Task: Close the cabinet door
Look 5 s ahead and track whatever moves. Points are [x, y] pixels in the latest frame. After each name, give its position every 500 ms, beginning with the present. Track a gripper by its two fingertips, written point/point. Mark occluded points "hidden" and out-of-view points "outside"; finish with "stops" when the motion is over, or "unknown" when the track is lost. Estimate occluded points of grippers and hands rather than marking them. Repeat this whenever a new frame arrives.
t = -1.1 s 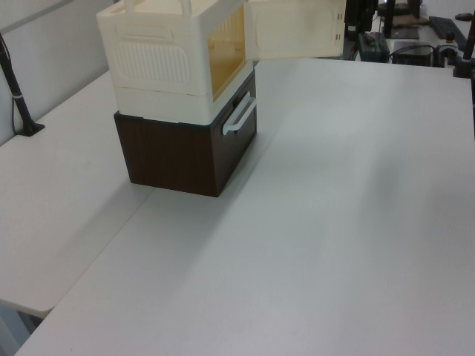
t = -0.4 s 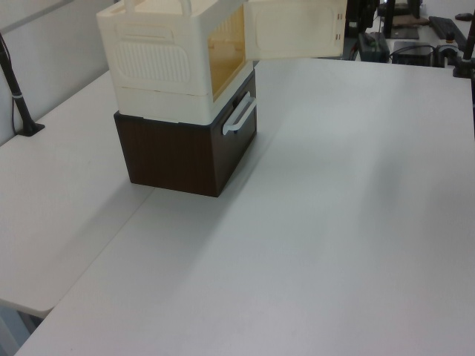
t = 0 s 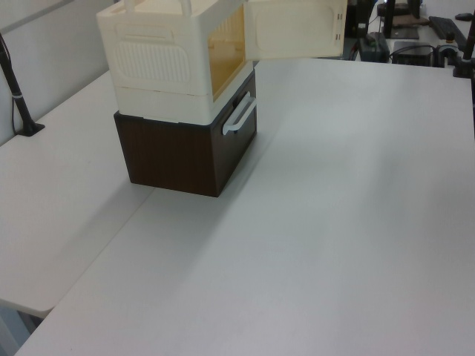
cream cabinet door with orange handle: [295, 28] [295, 28] [295, 29] [292, 37] [276, 46] [258, 50] [230, 50] stops
gripper: [364, 32]/[362, 37] [375, 18]/[375, 18] [333, 21]/[334, 22] [314, 40]/[316, 42] [294, 47]/[295, 48] [266, 55]/[266, 56] [231, 57]/[230, 58] [225, 50]/[225, 51] [255, 60]/[255, 61] [332, 51]/[332, 52] [372, 30]/[362, 38]

